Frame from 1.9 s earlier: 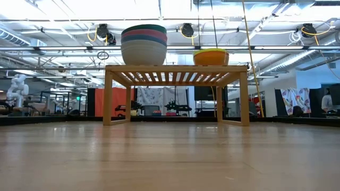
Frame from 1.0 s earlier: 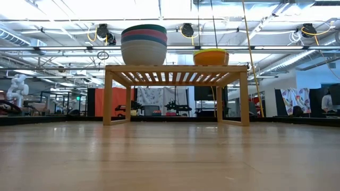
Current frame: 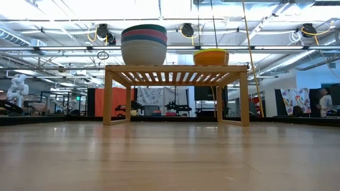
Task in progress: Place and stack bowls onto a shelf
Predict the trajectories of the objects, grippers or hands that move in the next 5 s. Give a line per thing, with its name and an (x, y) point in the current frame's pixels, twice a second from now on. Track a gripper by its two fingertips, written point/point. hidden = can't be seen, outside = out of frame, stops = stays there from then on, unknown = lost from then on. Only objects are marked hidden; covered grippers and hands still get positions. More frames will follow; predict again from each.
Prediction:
purple bowl: hidden hidden hidden hidden hidden hidden hidden (100, 1) (150, 0) (175, 0) (177, 0)

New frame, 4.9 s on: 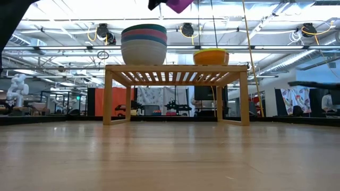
purple bowl: (179, 1) (171, 0) (165, 0) (170, 0) (176, 0) (192, 1) (205, 7) (215, 11) (216, 10) (217, 11) (219, 10)

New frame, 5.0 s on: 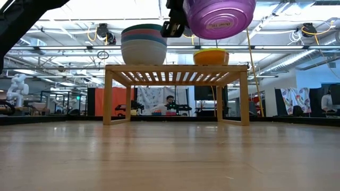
purple bowl: (219, 10) (225, 7) (224, 3) (224, 2) (226, 3) (229, 6) (224, 18) (220, 29) (216, 39) (213, 48) (210, 55)
left gripper: (205, 12)/(207, 10) (211, 11)/(214, 8) (211, 4)/(214, 1) (211, 3)/(213, 1) (210, 3)/(212, 1) outside outside outside outside outside outside
right gripper: outside outside outside outside outside outside outside (228, 22)/(226, 23) (224, 31)/(222, 31) (219, 41)/(217, 41) (214, 50)/(214, 48)

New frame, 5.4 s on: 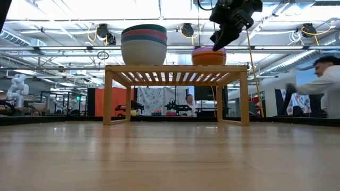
left gripper: outside outside (129, 11)/(130, 10) (152, 11)/(155, 9) (149, 30)/(152, 28) outside outside outside outside outside outside
right gripper: (214, 50)/(214, 47) (210, 36)/(212, 34) outside outside outside outside outside outside outside outside outside

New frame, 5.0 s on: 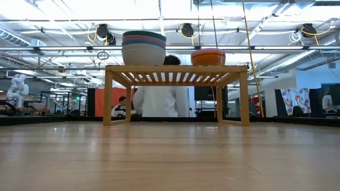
right gripper: outside outside outside outside outside outside outside outside outside (268, 19)/(271, 14) (258, 40)/(261, 35)

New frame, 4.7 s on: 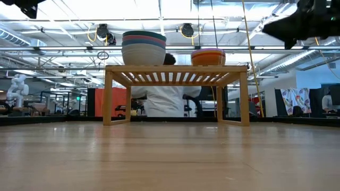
left gripper: outside (64, 6)/(64, 4) (74, 28)/(71, 23) (82, 47)/(80, 44) (86, 54)/(84, 51) stops
right gripper: (262, 31)/(265, 26) (256, 46)/(259, 40) (254, 55)/(256, 50) stops

